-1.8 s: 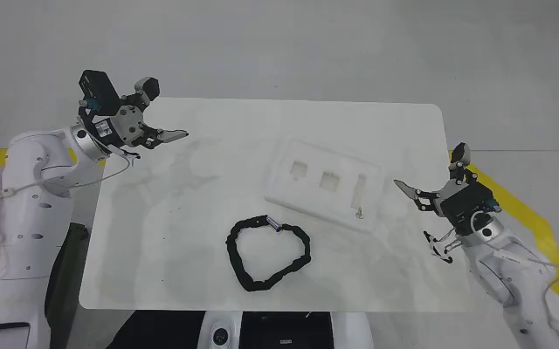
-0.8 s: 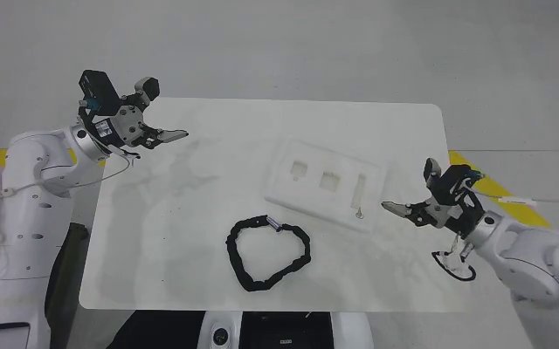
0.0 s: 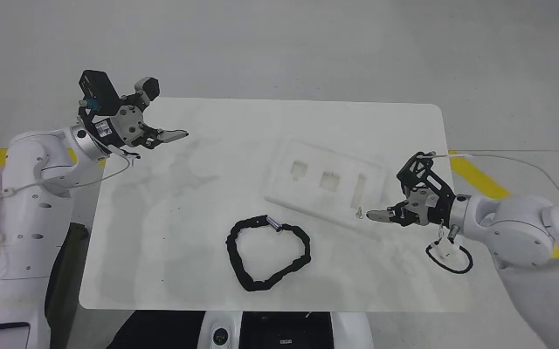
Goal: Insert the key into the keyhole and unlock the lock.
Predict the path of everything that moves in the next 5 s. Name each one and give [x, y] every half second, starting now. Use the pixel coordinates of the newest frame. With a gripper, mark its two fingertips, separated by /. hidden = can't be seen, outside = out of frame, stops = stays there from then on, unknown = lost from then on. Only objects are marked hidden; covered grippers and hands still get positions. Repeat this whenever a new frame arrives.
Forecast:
robot's right gripper: [366, 218]/[394, 181] [365, 219]/[393, 182] [357, 221]/[391, 194] [338, 227]/[375, 203] [338, 223]/[364, 209] [350, 216]/[359, 212] [360, 213]/[360, 213] [365, 209]/[365, 208] [359, 206]/[360, 206] [357, 209]/[357, 208] [365, 212]/[365, 211]

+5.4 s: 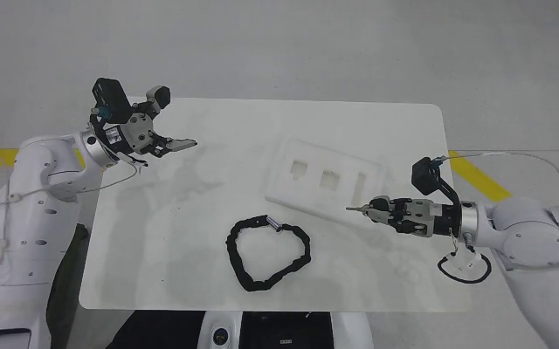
robot's left gripper: [169, 90]/[197, 146] [219, 140]/[231, 199] [247, 172]/[245, 233] [261, 195]/[246, 252] [262, 195]/[246, 252] [272, 206]/[254, 260] [283, 207]/[262, 257] [280, 211]/[265, 249] [279, 215]/[270, 240] [277, 218]/[273, 233] [278, 224]/[277, 226]

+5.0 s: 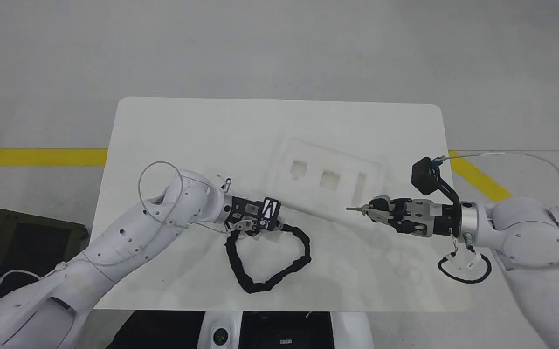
small metal key: [357, 209] [348, 213] [326, 220] [313, 220] [309, 215] [302, 217] [295, 218] [291, 214] stops
black sleeved chain lock: [267, 253] [269, 250] [270, 244] stops
robot's left gripper: [278, 224]/[277, 226] [282, 212]/[282, 216] [282, 200]/[283, 203] stops
robot's right gripper: [365, 212]/[365, 211] [359, 214]/[359, 214] [332, 227]/[332, 226] [316, 222]/[317, 221] [316, 218]/[317, 218] [307, 222]/[308, 222] [298, 222]/[298, 221] [292, 216]/[292, 216] stops

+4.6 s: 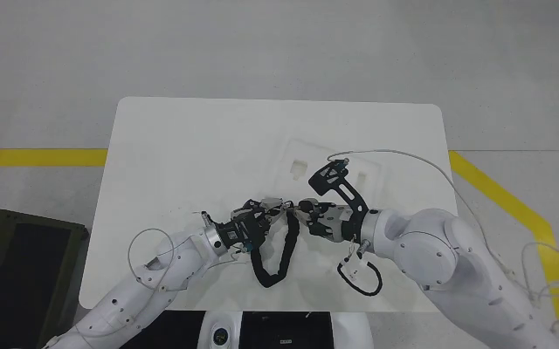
robot's right gripper: [294, 213]/[295, 213] [292, 214]/[293, 213] [291, 213]/[291, 212] [289, 211]/[290, 211] [275, 225]/[307, 198] [293, 228]/[315, 194] [303, 214]/[303, 214] [294, 213]/[294, 212] [295, 206]/[295, 206] stops

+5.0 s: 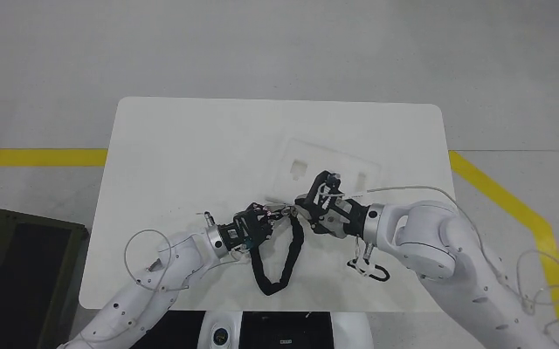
small metal key: [290, 211] [289, 211] [289, 215] [287, 219] [285, 219] [283, 220] [282, 220] hidden hidden hidden [278, 217]
robot's left gripper: [287, 207]/[288, 210] [287, 206]/[288, 209] [281, 205]/[282, 208] [287, 217]/[287, 220] [289, 217]/[290, 220] [290, 218]/[290, 222] [290, 221]/[290, 224] [289, 221]/[289, 224] [289, 222]/[289, 226] [286, 221]/[286, 225] [285, 218]/[285, 221]
robot's right gripper: [293, 207]/[293, 207] [292, 207]/[293, 206] [302, 240]/[320, 187] [297, 249]/[309, 195] [291, 246]/[297, 205] [291, 238]/[295, 206] [291, 232]/[294, 210] [288, 231]/[290, 223] [285, 235]/[287, 226] [281, 235]/[284, 225] [273, 258]/[293, 198]

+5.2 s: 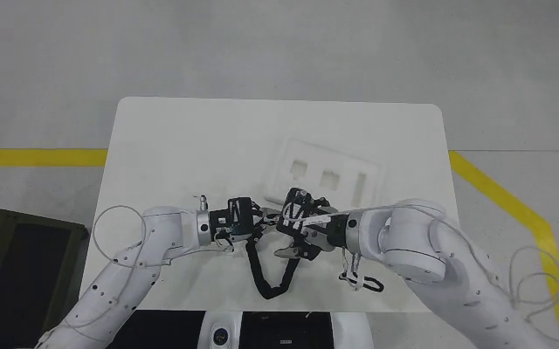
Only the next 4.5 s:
small metal key: [278, 217] [279, 216] [280, 217] [280, 216] [279, 215] [278, 214] [275, 213] [273, 215] [271, 215] [265, 213]
robot's right gripper: [276, 259]/[296, 195] [281, 256]/[287, 206] [282, 215]/[282, 214] [272, 212]/[272, 211] [274, 211]/[274, 210] [274, 210]/[274, 210] [281, 207]/[285, 196] [278, 238]/[297, 196] [268, 238]/[281, 204] [273, 223]/[275, 219]

